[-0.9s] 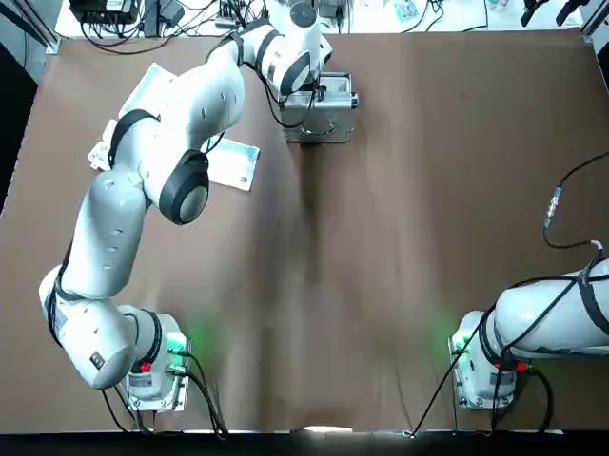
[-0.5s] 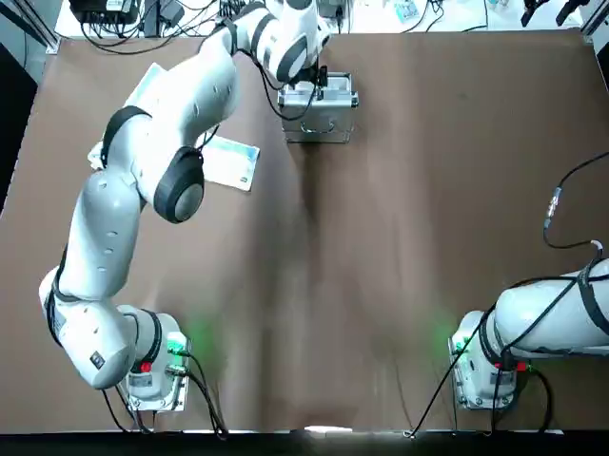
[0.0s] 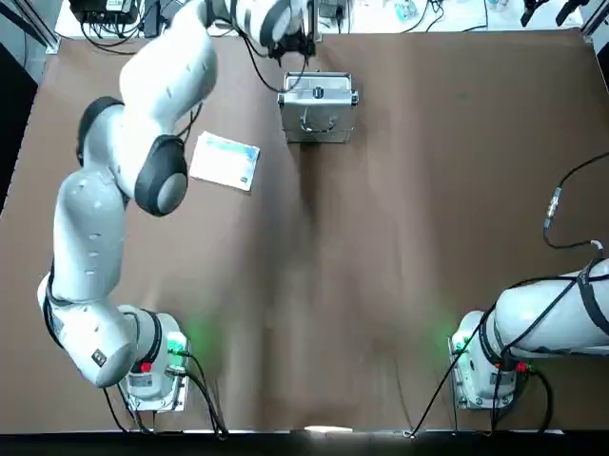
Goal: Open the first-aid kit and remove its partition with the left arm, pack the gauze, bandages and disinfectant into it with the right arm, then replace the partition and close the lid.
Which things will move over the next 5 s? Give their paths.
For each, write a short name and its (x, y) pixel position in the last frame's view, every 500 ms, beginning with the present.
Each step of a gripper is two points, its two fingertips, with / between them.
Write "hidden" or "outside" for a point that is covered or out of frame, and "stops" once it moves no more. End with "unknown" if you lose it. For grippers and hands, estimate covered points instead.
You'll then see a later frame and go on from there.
silver first-aid kit lid: (318, 109) (318, 109) (318, 109) (318, 107) (319, 98) (318, 93) stops
left gripper: (280, 66)/(307, 64) (268, 61)/(297, 58) (278, 90)/(293, 89) (290, 115)/(293, 115) (301, 108)/(304, 108) (297, 83)/(305, 82) (291, 60)/(302, 58) (265, 44)/(278, 41) (249, 34)/(264, 31) outside outside

